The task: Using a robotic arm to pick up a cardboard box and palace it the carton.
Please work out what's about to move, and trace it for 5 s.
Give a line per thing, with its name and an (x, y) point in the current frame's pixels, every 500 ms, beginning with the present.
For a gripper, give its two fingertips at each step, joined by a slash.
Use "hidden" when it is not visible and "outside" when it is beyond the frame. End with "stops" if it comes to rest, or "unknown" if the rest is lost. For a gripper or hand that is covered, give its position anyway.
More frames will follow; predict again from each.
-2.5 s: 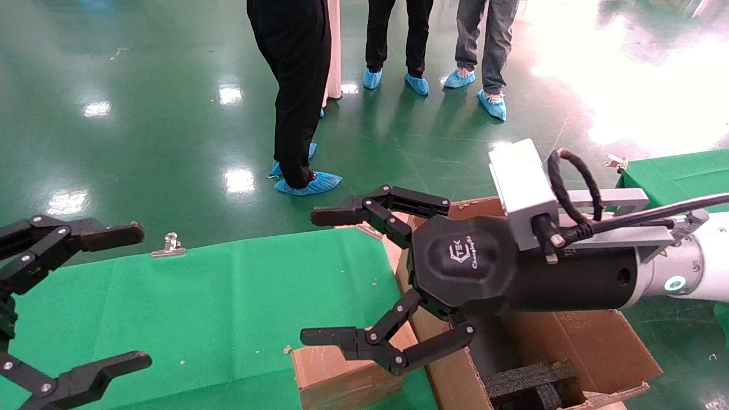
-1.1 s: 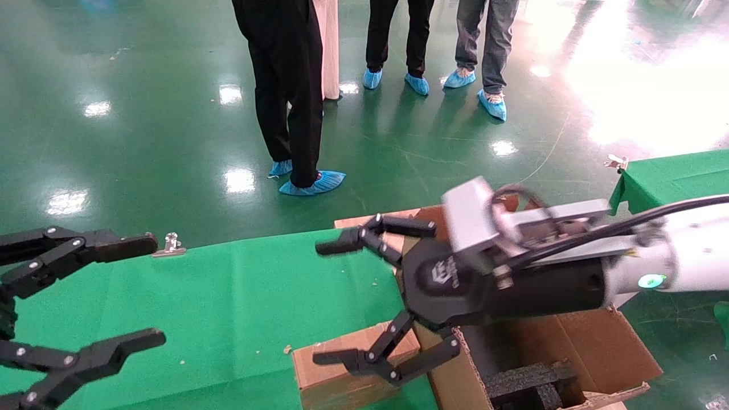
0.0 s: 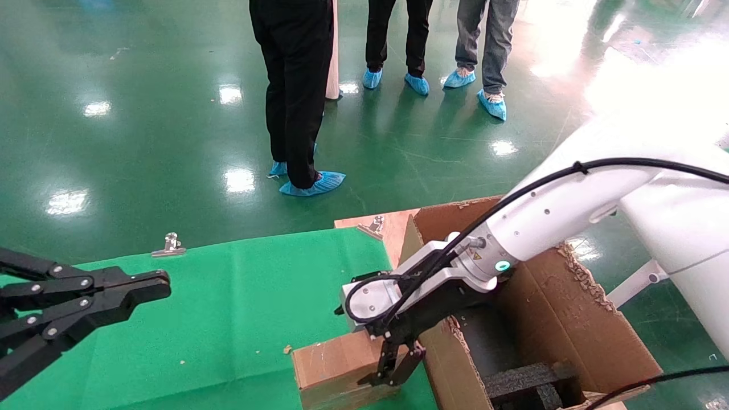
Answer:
small brown cardboard box: (351, 367) (351, 367) (351, 367) (350, 358) (350, 350) (341, 244) (383, 205) (502, 204) (547, 246) (549, 269) (560, 277)
robot's left gripper: (85, 306)/(84, 299) (85, 307)/(84, 298) (83, 323)/(80, 284) (73, 347)/(68, 267) (59, 369)/(55, 257) (55, 374)/(51, 254) stops
robot's right gripper: (364, 376)/(343, 322) (373, 377)/(349, 325) (370, 375)/(348, 327) (364, 370)/(348, 335) (357, 344)/(349, 327) (358, 245)/(353, 232) (413, 200)/(409, 187) (517, 205)/(514, 194) (568, 251)/(566, 240) (568, 263)/(566, 252) (576, 267)/(579, 260)

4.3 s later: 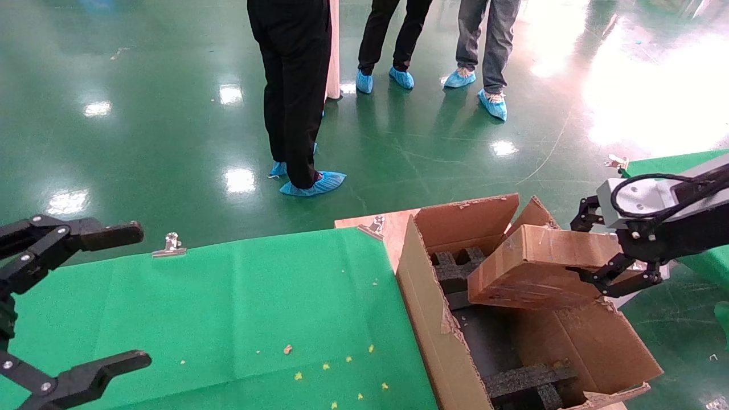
small brown cardboard box: (549, 268) (549, 271) (576, 287) (575, 286) (567, 292) (559, 299) (552, 304) (546, 309) (543, 313) (541, 318) (537, 322)
robot's right gripper: (568, 261)/(565, 251) (572, 266)/(572, 257) (578, 265)/(584, 261) (577, 264)/(585, 262) (573, 272)/(580, 269) (561, 281)/(568, 278) (552, 286)/(559, 283) (546, 297)/(553, 295) (547, 312)/(553, 310) (545, 315)/(553, 312) (540, 309)/(558, 300)

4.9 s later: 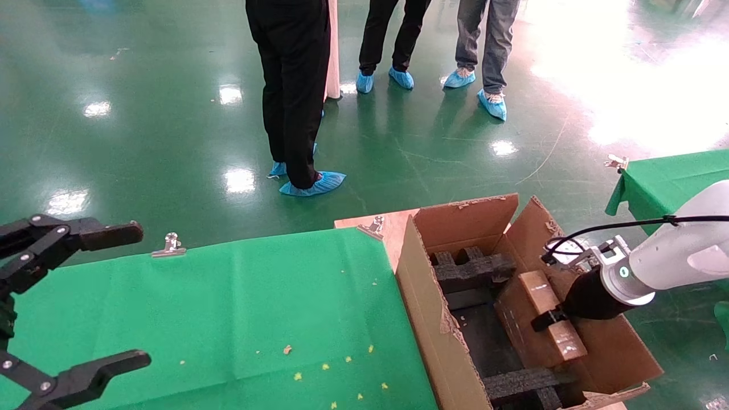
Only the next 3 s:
small brown cardboard box: (539, 321) (531, 324) (523, 328) stops
robot's right gripper: (541, 312)/(557, 305) (525, 269)/(551, 254) (472, 217)/(495, 187) (430, 228)/(448, 185) (415, 233)/(431, 191) (364, 257)/(378, 207) (322, 283)/(333, 221)

